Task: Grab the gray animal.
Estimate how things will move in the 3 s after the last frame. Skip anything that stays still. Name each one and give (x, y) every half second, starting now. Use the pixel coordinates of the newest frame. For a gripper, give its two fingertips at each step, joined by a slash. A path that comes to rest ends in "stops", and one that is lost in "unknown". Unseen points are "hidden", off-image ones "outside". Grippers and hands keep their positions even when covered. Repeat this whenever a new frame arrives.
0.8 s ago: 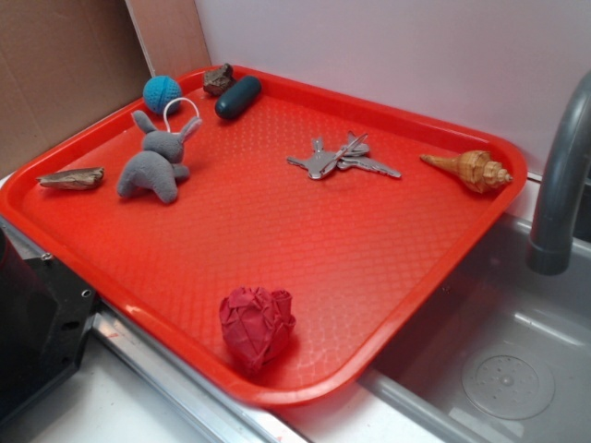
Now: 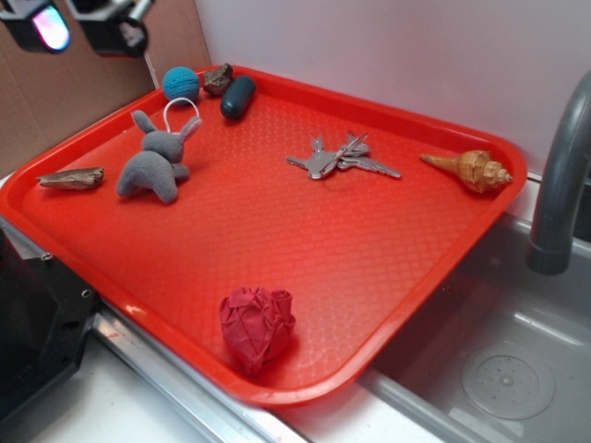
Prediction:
gray plush bunny: (156, 162) (156, 162) (151, 151) (139, 123) (127, 94) (127, 49) (114, 8)
robot's right gripper: (68, 52)/(131, 55) (129, 105)/(191, 104) (129, 140)/(189, 149) (127, 170)/(182, 180) (132, 144)/(172, 151) (140, 42)/(182, 50) (130, 14)/(167, 25)

